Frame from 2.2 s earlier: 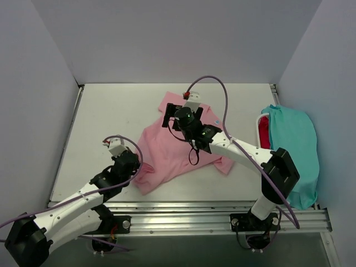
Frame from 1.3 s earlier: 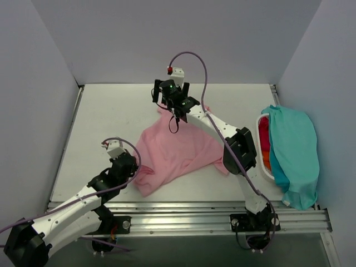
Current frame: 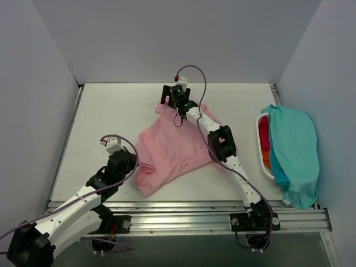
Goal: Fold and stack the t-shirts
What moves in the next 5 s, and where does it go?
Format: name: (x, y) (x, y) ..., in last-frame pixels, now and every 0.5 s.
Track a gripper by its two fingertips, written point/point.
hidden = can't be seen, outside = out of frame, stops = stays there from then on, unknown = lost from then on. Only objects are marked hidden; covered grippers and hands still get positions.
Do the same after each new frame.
pink t-shirt: (180, 144) (174, 147) (175, 151) (171, 143) (182, 147) (188, 161) (187, 155) (185, 139) (184, 135) stops
robot's left gripper: (135, 155)/(135, 155) (134, 156)/(134, 156) (134, 157)/(134, 157) (123, 139)/(123, 139) (110, 131)/(110, 131) (103, 99)/(103, 99) (135, 110)/(135, 110) (121, 97)/(135, 91) (122, 119)/(137, 112) (125, 146)/(139, 136) (125, 154)/(139, 144)
robot's right gripper: (162, 98)/(176, 99) (161, 108)/(161, 108) (170, 115)/(170, 115) (191, 90)/(191, 90) (259, 106)/(259, 106) (241, 65)/(241, 65) (212, 110)/(214, 111) (210, 84)/(227, 90) (221, 109)/(236, 117) (227, 127)/(242, 139) (218, 160)/(232, 171)

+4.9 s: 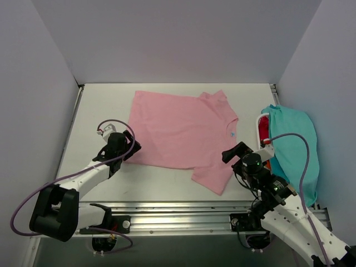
pink t-shirt: (184, 135) (184, 135) (184, 135) (184, 135) (184, 135) (184, 135) (184, 135) (185, 134) (187, 135) (186, 158) (192, 180)
robot's left gripper: (125, 153)/(139, 143) (125, 155)/(139, 145) (126, 156)/(140, 145) (126, 155)/(140, 145) (124, 158)/(137, 147) (118, 163)/(132, 150) (122, 165)/(133, 155) (128, 158)/(128, 158) (132, 147)/(132, 147) (95, 138)/(95, 138) (67, 149)/(67, 149)
robot's right gripper: (223, 152)/(236, 163) (214, 169)/(228, 180) (212, 179)/(227, 189) (210, 187)/(215, 192) (216, 189)/(216, 189) (217, 186)/(217, 186) (218, 185)/(218, 185) (219, 183)/(219, 183) (226, 157)/(226, 157) (272, 136)/(272, 136) (307, 123)/(307, 123)

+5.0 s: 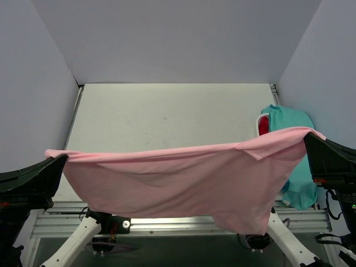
pink t-shirt: (192, 181) (180, 175) (181, 160) (173, 139) (169, 127) (169, 127) (169, 127) (169, 127) (169, 127) (169, 128) (172, 129)
robot's left gripper: (67, 149)/(67, 149) (107, 114)/(107, 114) (133, 114)/(133, 114) (121, 93)/(132, 85) (105, 88)/(118, 78) (108, 128)/(122, 118) (106, 140)/(120, 129) (110, 146)/(123, 134) (110, 145)/(123, 133) (112, 149)/(125, 137) (119, 161)/(134, 151)
robot's right gripper: (307, 122)/(307, 122) (250, 91)/(250, 91) (215, 108)/(215, 108) (205, 81)/(217, 89) (207, 69)/(220, 78) (219, 129)/(232, 141) (219, 150)/(230, 162) (192, 169)/(205, 179) (190, 172)/(197, 177) (203, 174)/(203, 174) (209, 173)/(209, 173)

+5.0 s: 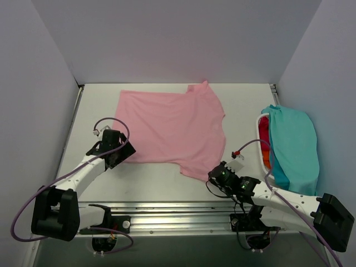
pink t-shirt: (172, 129) (175, 130) (175, 130) (176, 130) (176, 130) (175, 127) (173, 121) (169, 115) stops
robot's left gripper: (119, 161)/(134, 151) (117, 172)/(130, 159) (119, 167)/(128, 156) (123, 164)/(123, 164) (124, 163)/(124, 163) (127, 152)/(127, 152) (123, 134)/(125, 132) (118, 112)/(127, 100) (115, 125)/(126, 114) (111, 133)/(123, 123) (111, 139)/(124, 129)
robot's right gripper: (209, 173)/(209, 173) (220, 165)/(220, 165) (221, 165)/(221, 165) (222, 166)/(222, 166) (226, 165)/(226, 165) (225, 148)/(225, 148) (212, 119)/(215, 121) (214, 96)/(226, 109) (203, 119)/(215, 129) (199, 123)/(207, 129) (204, 126)/(205, 127)

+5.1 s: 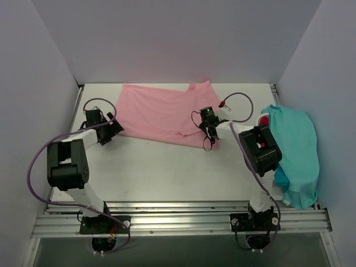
robot's left gripper: (111, 139)/(123, 129) (111, 139)/(123, 129) (111, 138)/(123, 128) (111, 138)/(123, 128) (111, 138)/(123, 128) (111, 138)/(123, 128) (112, 138)/(125, 128) (112, 138)/(125, 129) (113, 139)/(126, 130) (111, 140)/(123, 131) (117, 133)/(121, 130)
robot's right gripper: (204, 126)/(204, 126) (206, 124)/(206, 124) (201, 93)/(210, 106) (193, 94)/(203, 106) (181, 108)/(191, 119) (179, 117)/(189, 128) (176, 106)/(186, 117) (189, 82)/(199, 92) (217, 111)/(228, 124) (212, 143)/(224, 154) (213, 138)/(217, 143)

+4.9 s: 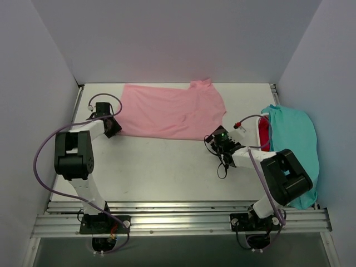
pink t-shirt: (172, 113) (172, 113) (176, 117) (181, 132) (181, 146) stops
robot's left gripper: (115, 134)/(120, 130) (120, 131)/(121, 130) (121, 135)/(121, 135) (123, 146)/(123, 146) (114, 163)/(128, 152) (119, 135)/(133, 125) (119, 128)/(132, 119) (119, 128)/(131, 119) (120, 127)/(132, 118) (117, 115)/(129, 106) (124, 115)/(135, 106)
robot's right gripper: (210, 139)/(220, 148) (214, 135)/(214, 135) (218, 143)/(218, 143) (229, 150)/(229, 150) (235, 154)/(247, 168) (219, 113)/(233, 126) (218, 95)/(231, 105) (218, 103)/(230, 111) (219, 109)/(219, 109) stops

